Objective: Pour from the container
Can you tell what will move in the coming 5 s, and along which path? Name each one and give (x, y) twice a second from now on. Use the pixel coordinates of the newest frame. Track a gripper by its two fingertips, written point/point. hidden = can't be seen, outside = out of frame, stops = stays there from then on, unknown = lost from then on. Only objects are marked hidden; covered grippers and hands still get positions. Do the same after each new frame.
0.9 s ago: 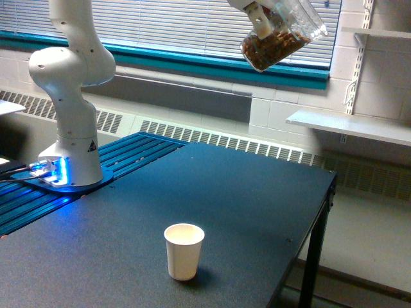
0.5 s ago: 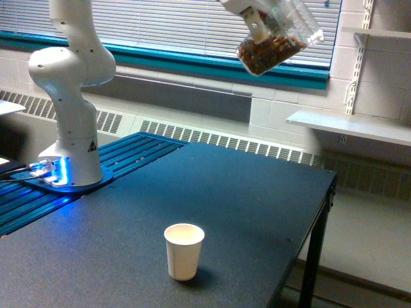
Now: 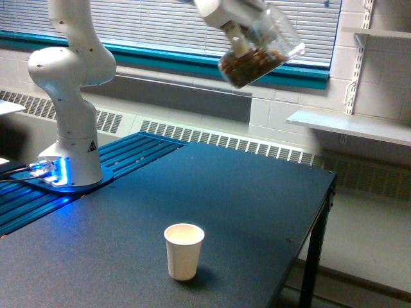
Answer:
clear plastic almond container: (261, 46) (217, 84) (173, 122) (148, 151) (136, 157) (133, 169) (134, 179) (137, 183) (142, 186) (148, 187) (149, 186)
gripper: (253, 63)/(256, 64) (211, 92)/(213, 93) (171, 131)/(174, 131) (146, 157)/(149, 156) (134, 163)/(137, 163) (132, 174)/(135, 174) (132, 182)/(135, 182) (136, 185)/(138, 185) (140, 188)/(142, 188) (146, 189)/(147, 189) (147, 188)/(149, 189)

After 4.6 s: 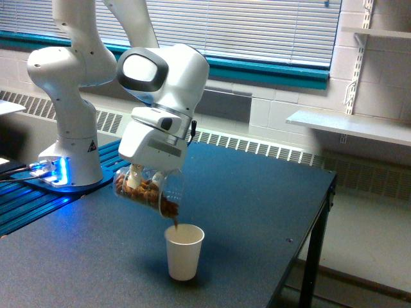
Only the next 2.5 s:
clear plastic almond container: (149, 187) (149, 186) (150, 185) (150, 183) (150, 182) (153, 179)
gripper: (146, 189)/(148, 189) (147, 188)/(149, 188) (147, 185)/(149, 186) (145, 183)/(147, 184) (148, 181)/(149, 181) (150, 179)/(152, 179)

